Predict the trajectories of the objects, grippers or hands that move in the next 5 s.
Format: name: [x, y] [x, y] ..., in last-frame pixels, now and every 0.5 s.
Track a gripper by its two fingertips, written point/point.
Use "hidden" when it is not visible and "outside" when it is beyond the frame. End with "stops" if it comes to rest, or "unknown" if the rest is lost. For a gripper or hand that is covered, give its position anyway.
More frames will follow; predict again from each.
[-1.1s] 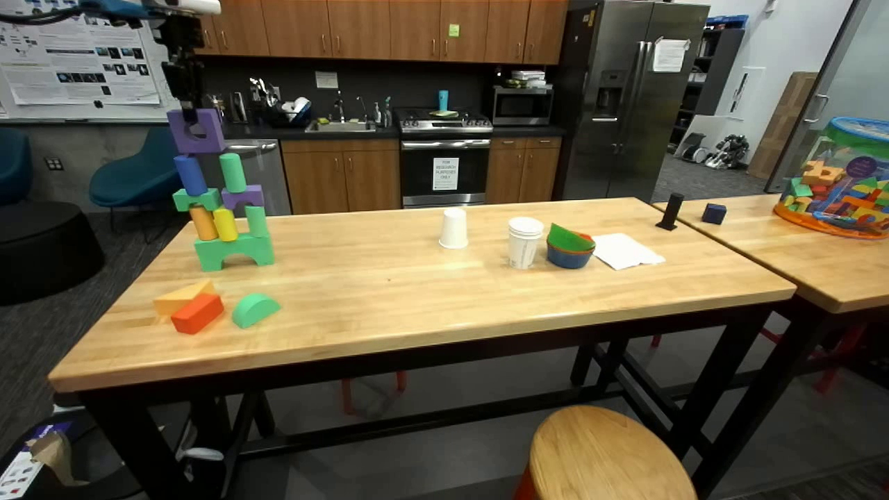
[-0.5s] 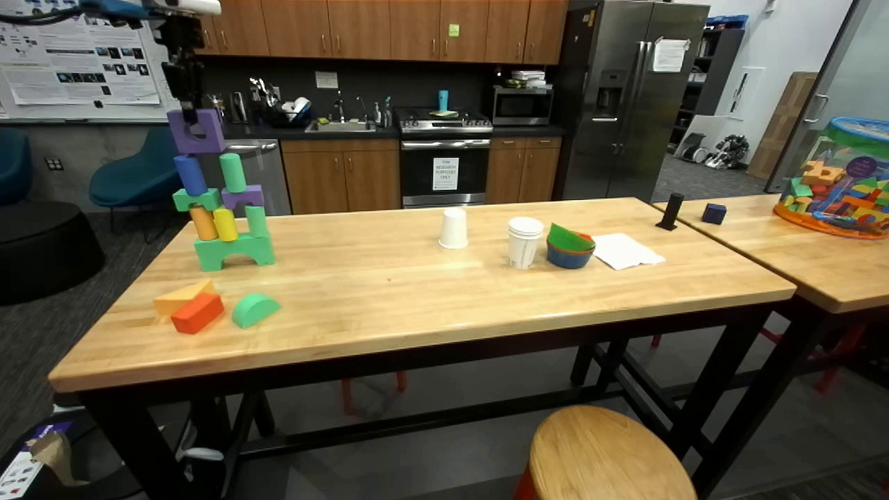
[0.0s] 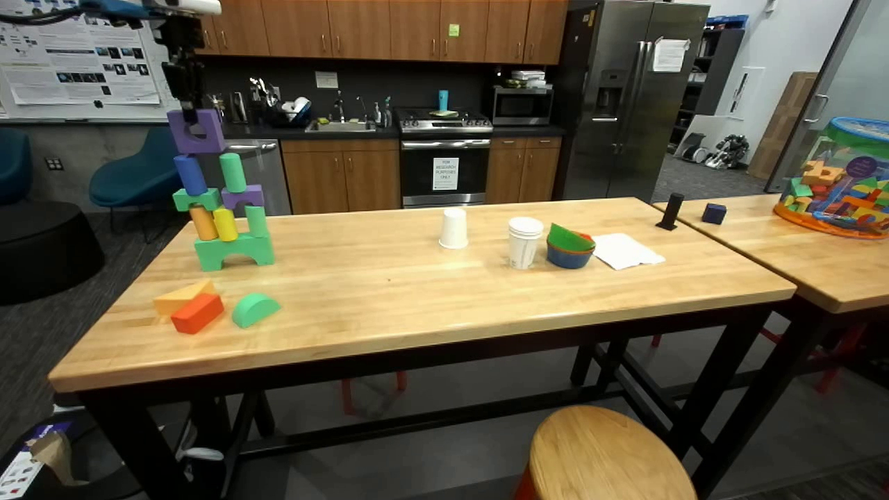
gripper: [192, 122]/[198, 120] [195, 122]/[201, 120] [195, 122]/[201, 120] [194, 122]/[201, 120] [194, 123]/[200, 120] [194, 124]/[202, 122] [192, 123]/[202, 119] [188, 105]/[202, 99] [188, 42]/[208, 34] [228, 74]/[260, 62] [220, 99]/[242, 79]

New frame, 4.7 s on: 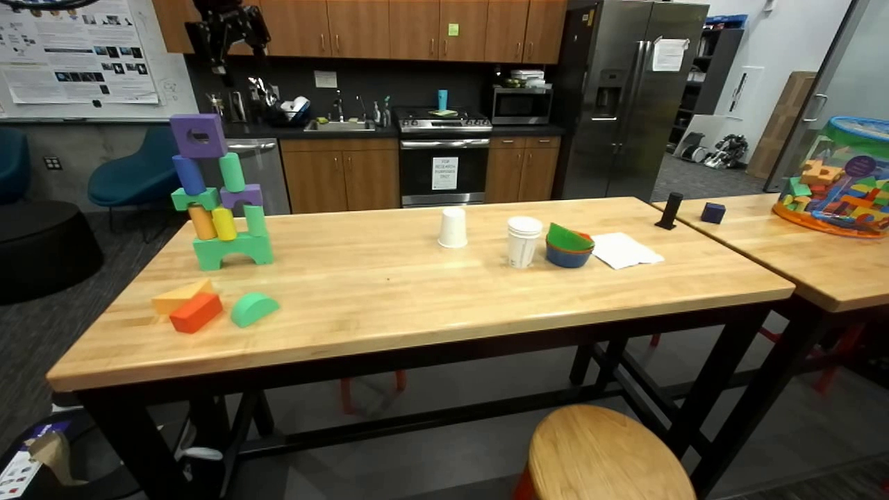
gripper: [233, 87]/[265, 72] [208, 99]/[225, 77] [176, 86]/[175, 62] [161, 96]/[149, 74] [139, 99]/[115, 81] [105, 124]/[54, 110] [141, 196]/[69, 191] [144, 202]/[71, 197] [141, 220]/[71, 212] [141, 230]/[74, 221] [141, 232]/[74, 223]

